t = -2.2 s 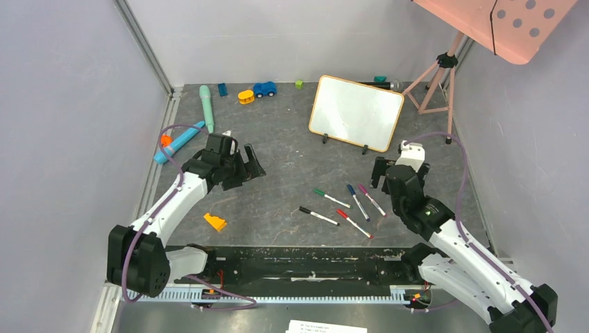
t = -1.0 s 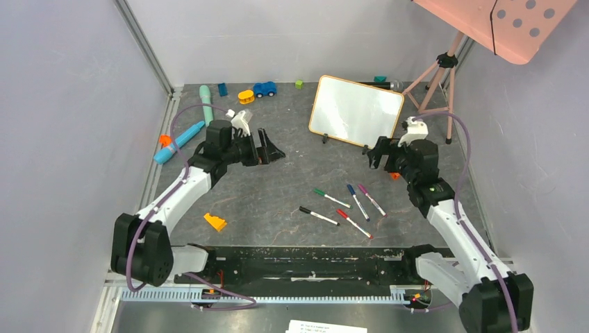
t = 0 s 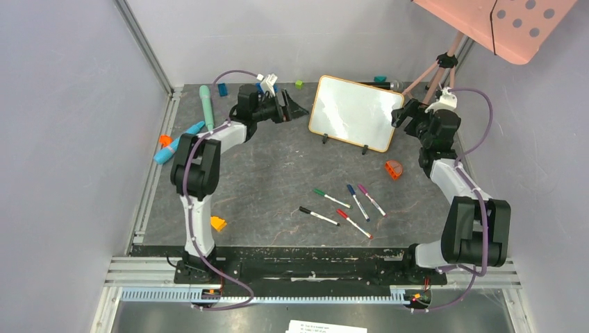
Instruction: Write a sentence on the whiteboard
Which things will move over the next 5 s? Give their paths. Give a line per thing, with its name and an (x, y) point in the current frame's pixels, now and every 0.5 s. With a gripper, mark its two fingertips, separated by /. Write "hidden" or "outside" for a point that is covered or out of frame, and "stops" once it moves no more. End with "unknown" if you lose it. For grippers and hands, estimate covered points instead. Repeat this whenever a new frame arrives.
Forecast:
whiteboard with orange frame: (356, 113) (356, 113) (356, 113) (356, 114) (356, 114) (354, 117) (340, 126) (327, 145) (314, 151) (310, 155) (310, 155)
robot's left gripper: (297, 115)/(309, 113) (309, 108)/(317, 104) (312, 113)/(318, 109) (317, 113)/(319, 111) (316, 116)/(318, 116) (313, 120)/(315, 120) (300, 131)/(302, 131) (285, 155)/(287, 155) (273, 164)/(276, 164) (263, 168)/(277, 168) (245, 169)/(264, 164)
robot's right gripper: (393, 111)/(415, 118) (390, 114)/(409, 120) (387, 110)/(398, 114) (388, 111)/(395, 113) (391, 112)/(396, 114) (388, 115)/(393, 116) (376, 122)/(381, 123) (362, 138)/(366, 139) (350, 142)/(354, 141) (338, 150)/(352, 148) (358, 142)/(379, 143)

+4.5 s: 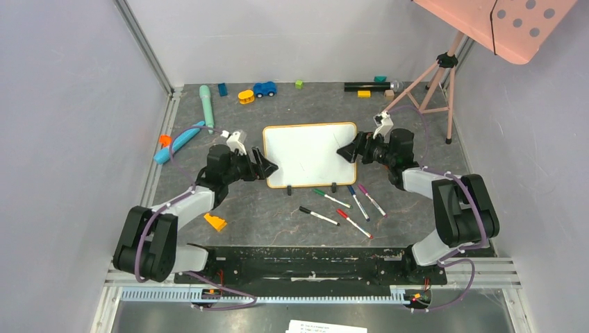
red marker: (354, 224) (354, 224) (354, 224) (354, 224) (354, 224) (354, 224) (355, 223) (355, 222) (356, 221) (341, 211) (321, 197)
red marker cap: (341, 213) (341, 213) (341, 213) (341, 213) (341, 213) (341, 213) (343, 212) (344, 210) (346, 208) (332, 197) (311, 182)
blue marker: (358, 202) (358, 202) (358, 202) (358, 202) (360, 200) (361, 188) (362, 182) (362, 182) (362, 182) hidden hidden
purple marker: (372, 201) (372, 201) hidden hidden hidden (376, 178) (376, 178) (376, 178) (376, 178) hidden hidden
robot's left gripper: (262, 167)/(277, 167) (242, 171)/(262, 165) (237, 179)/(257, 171) (271, 189)/(292, 190) (265, 189)/(288, 190) (263, 189)/(286, 191) (262, 186)/(286, 188) (264, 186)/(287, 188) (264, 185)/(287, 187) (290, 173)/(309, 172) (296, 167)/(304, 161)
robot's right gripper: (338, 150)/(354, 149) (362, 141)/(383, 143) (381, 163)/(406, 169) (357, 204)/(379, 201) (367, 208)/(384, 205) (374, 186)/(388, 186) (370, 185)/(389, 183) (349, 221)/(362, 216) (354, 223)/(355, 223) (324, 194)/(324, 194) (304, 183)/(304, 183)

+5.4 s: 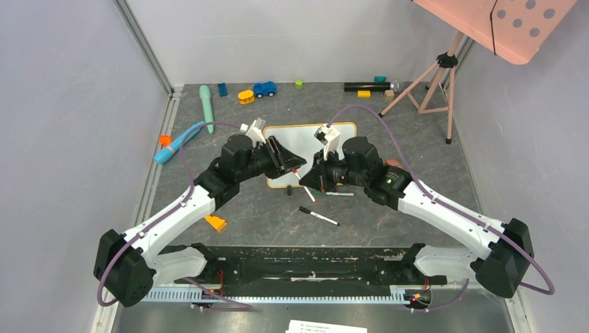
red marker: (305, 186) (305, 186) (297, 168) (293, 139) (294, 134) (295, 136) (295, 143) (309, 148) (325, 153) (333, 150) (338, 148)
red marker cap: (294, 171) (294, 170) (284, 155) (276, 130) (276, 126) (279, 128) (278, 135) (245, 149) (220, 172) (219, 179) (219, 179)
robot's left gripper: (300, 165)/(305, 161) (299, 164)/(301, 162) (291, 154)/(292, 153) (278, 120)/(278, 119) (280, 118)/(280, 117) (285, 121)/(285, 120) (282, 126)/(282, 126) (234, 132)/(234, 131) (220, 173)/(221, 172) (219, 183)/(222, 180) (211, 187)/(231, 173)
robot's right gripper: (301, 181)/(301, 181) (301, 181)/(302, 181) (296, 179)/(313, 168) (295, 137)/(307, 135) (294, 133)/(299, 133) (293, 135)/(295, 135) (294, 140)/(295, 140) (321, 150)/(322, 151) (326, 151)/(327, 151) (332, 147)/(334, 147) (337, 145)/(339, 145)

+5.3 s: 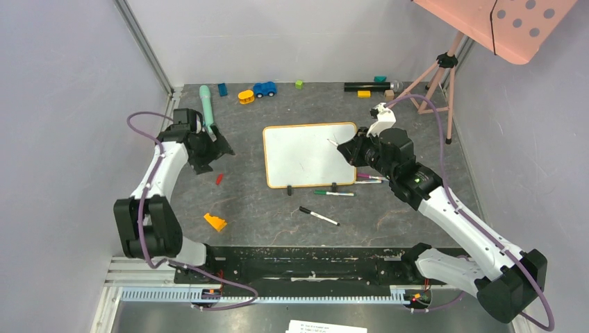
red marker: (341, 147) (345, 148) (351, 152) (357, 154) (363, 158) (358, 153) (352, 145) (350, 142) (356, 139) (356, 135) (351, 131)
robot's left gripper: (213, 169)/(233, 154) (231, 133)/(247, 124) (264, 127)/(276, 123) (230, 128)/(246, 117) (225, 144)/(243, 132) (243, 158)/(261, 154) (251, 141)/(268, 142) (266, 152)/(282, 156) (260, 164)/(276, 166) (246, 163)/(262, 162) (256, 138)/(268, 140)
robot's right gripper: (340, 146)/(341, 146) (343, 145)/(344, 145) (349, 152)/(351, 152) (355, 153)/(357, 153) (363, 157)/(365, 157) (356, 155)/(358, 155) (348, 142)/(350, 141) (347, 139)/(349, 138) (355, 135)/(357, 134) (351, 131)/(353, 130) (348, 128)/(350, 128)

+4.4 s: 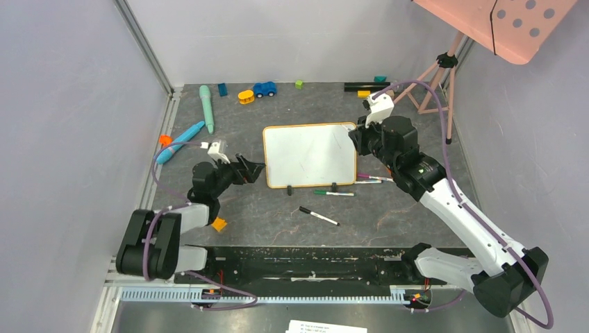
red marker: (356, 135) (351, 131) (350, 131) (350, 131) (351, 132) (361, 130) (373, 127) (370, 122) (365, 123) stops
robot's left gripper: (247, 164)/(263, 163) (255, 138)/(267, 140) (264, 136)/(270, 138) (269, 144)/(271, 144) (268, 150)/(269, 150) (268, 156)/(273, 158) (267, 159)/(272, 160) (266, 160)/(272, 161) (269, 158)/(274, 159) (272, 159)/(276, 160) (280, 157)/(284, 158)
robot's right gripper: (351, 131)/(353, 131) (348, 128)/(350, 127) (347, 128)/(349, 128) (347, 128)/(349, 128) (348, 131)/(350, 130) (350, 132)/(352, 131) (370, 121)/(372, 121) (357, 124)/(359, 124) (351, 125)/(353, 125) stops

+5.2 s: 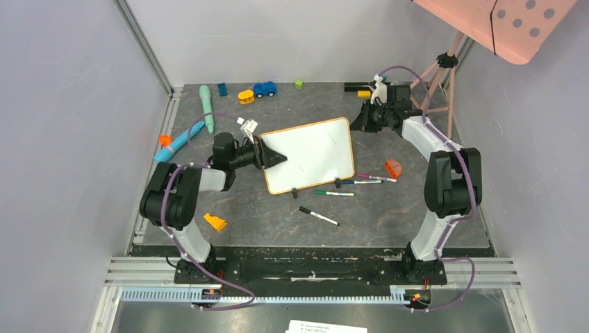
red marker: (362, 123) (366, 121) (366, 123) (366, 125) (365, 130) (368, 133) (370, 133) (382, 127) (392, 121) (385, 115) (379, 110)
robot's left gripper: (283, 157)/(287, 158) (290, 156)/(294, 157) (284, 155)/(287, 157) (281, 158)/(283, 159) (282, 160)/(283, 160) (284, 161)/(285, 161) (280, 161)/(286, 163) (273, 165)/(284, 169) (268, 177)/(280, 182) (266, 174)/(279, 181) (261, 172)/(276, 180)
robot's right gripper: (351, 128)/(352, 128) (352, 127)/(353, 127) (348, 134)/(349, 134) (346, 133)/(347, 133) (346, 138)/(347, 138) (350, 141)/(351, 141) (356, 140)/(357, 140) (380, 126)/(381, 126) (392, 119)/(393, 120) (385, 109)/(387, 110) (377, 107)/(379, 107)

